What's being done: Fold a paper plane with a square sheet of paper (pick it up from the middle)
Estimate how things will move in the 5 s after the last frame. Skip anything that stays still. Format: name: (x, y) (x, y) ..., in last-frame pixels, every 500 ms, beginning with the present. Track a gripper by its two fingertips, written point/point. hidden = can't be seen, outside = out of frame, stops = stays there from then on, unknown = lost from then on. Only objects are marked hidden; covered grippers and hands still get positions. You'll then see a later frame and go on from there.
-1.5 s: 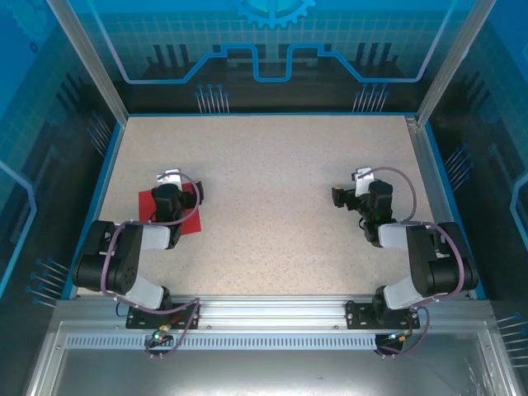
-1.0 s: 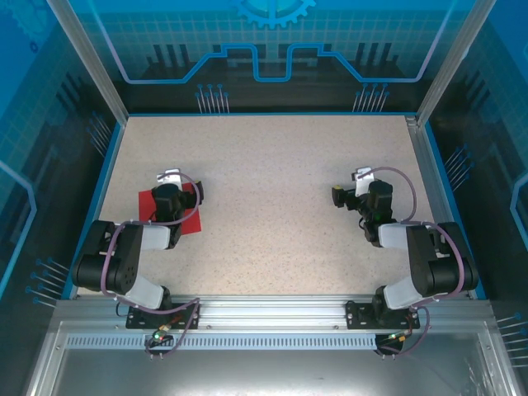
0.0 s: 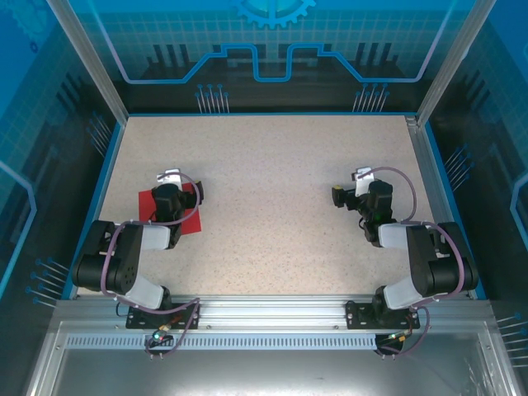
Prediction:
red square paper sheet: (169, 211) (169, 211) (169, 211) (171, 212) (173, 212) (183, 213) (204, 216) (221, 219) (226, 219) (285, 219) (286, 219)
robot's left gripper: (166, 186)/(194, 183) (166, 186)/(194, 183) (158, 174)/(187, 168) (164, 195)/(186, 179) (179, 216)/(200, 199) (215, 216)/(234, 199) (234, 207)/(255, 193) (170, 220)/(191, 201) (174, 226)/(197, 209) (197, 228)/(218, 216) (218, 223)/(240, 214)
robot's right gripper: (338, 187)/(365, 181) (338, 186)/(365, 180) (343, 167)/(371, 170) (319, 179)/(343, 186) (303, 191)/(328, 194) (299, 200)/(324, 203) (297, 207)/(317, 211) (225, 206)/(240, 204) (229, 213)/(243, 212) (287, 213)/(301, 214) (282, 212)/(303, 209)

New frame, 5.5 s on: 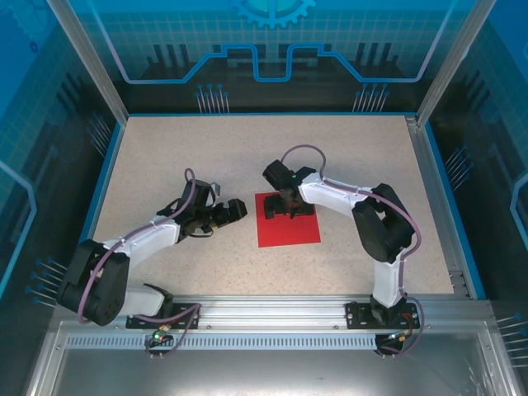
robot's left gripper: (222, 221)/(244, 211) (226, 221)/(248, 212) (228, 221)/(249, 212) (228, 220)/(249, 211) (228, 220)/(249, 212) (227, 222)/(249, 213) (227, 221)/(249, 212) (232, 207)/(254, 198) stops
robot's right gripper: (273, 214)/(301, 212) (273, 216)/(301, 213) (273, 219)/(300, 215) (274, 218)/(298, 215) (276, 216)/(303, 213) (276, 217)/(300, 214) (276, 217)/(299, 214) (275, 219)/(302, 216) (276, 219)/(300, 217) (279, 218)/(298, 216) (278, 207)/(286, 207)

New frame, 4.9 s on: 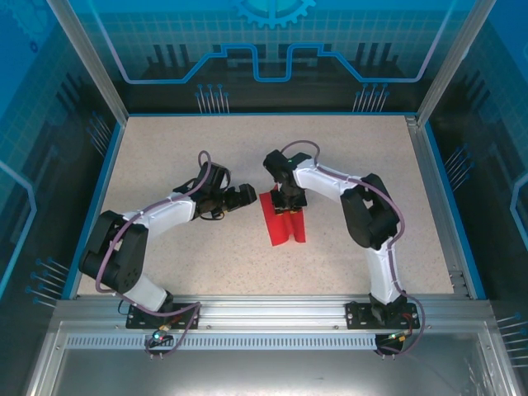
red square paper sheet: (284, 215) (277, 191) (272, 193) (277, 204) (282, 210) (284, 210) stops
robot's left gripper: (230, 207)/(253, 198) (238, 198)/(254, 183) (261, 204)/(270, 192) (260, 206)/(267, 196) (255, 212)/(264, 203) (257, 210)/(267, 201) (256, 211)/(267, 202) (256, 211)/(267, 202) (256, 211)/(267, 203) (256, 211)/(267, 203) (264, 207)/(269, 204)
robot's right gripper: (281, 213)/(289, 212) (276, 186)/(281, 190) (272, 187)/(277, 192) (277, 202)/(284, 208) (282, 206)/(294, 213) (286, 208)/(300, 212) (289, 214)/(304, 217) stops

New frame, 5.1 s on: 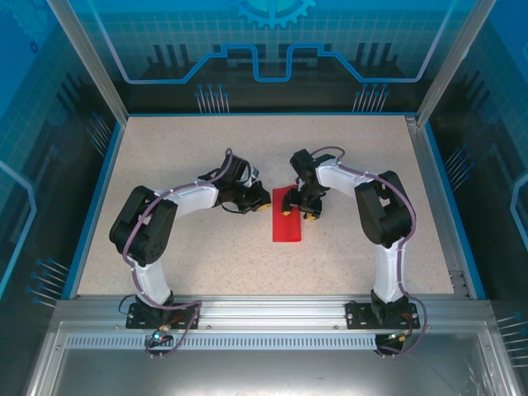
robot's left gripper: (270, 205)/(271, 204) (277, 209)/(277, 209) (277, 213)/(278, 213) stops
robot's right gripper: (288, 215)/(305, 219) (288, 215)/(305, 219) (288, 215)/(306, 219) (286, 214)/(305, 218) (286, 194)/(293, 197) (287, 208)/(288, 209) (293, 213)/(295, 214) (295, 218)/(297, 218) (291, 217)/(293, 218) (293, 223)/(295, 224) (294, 229)/(296, 230)

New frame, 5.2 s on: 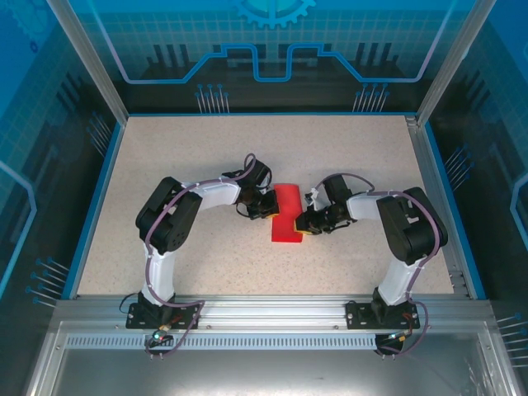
robot's right gripper: (294, 229)/(296, 230) (292, 230)/(294, 230) (294, 235)/(295, 235) (295, 239)/(297, 240) (296, 241)/(298, 241) (295, 213)/(297, 214) (295, 207)/(297, 207) (295, 208)/(297, 209) (295, 202)/(297, 202) (294, 194)/(296, 194) (296, 194)/(299, 195)

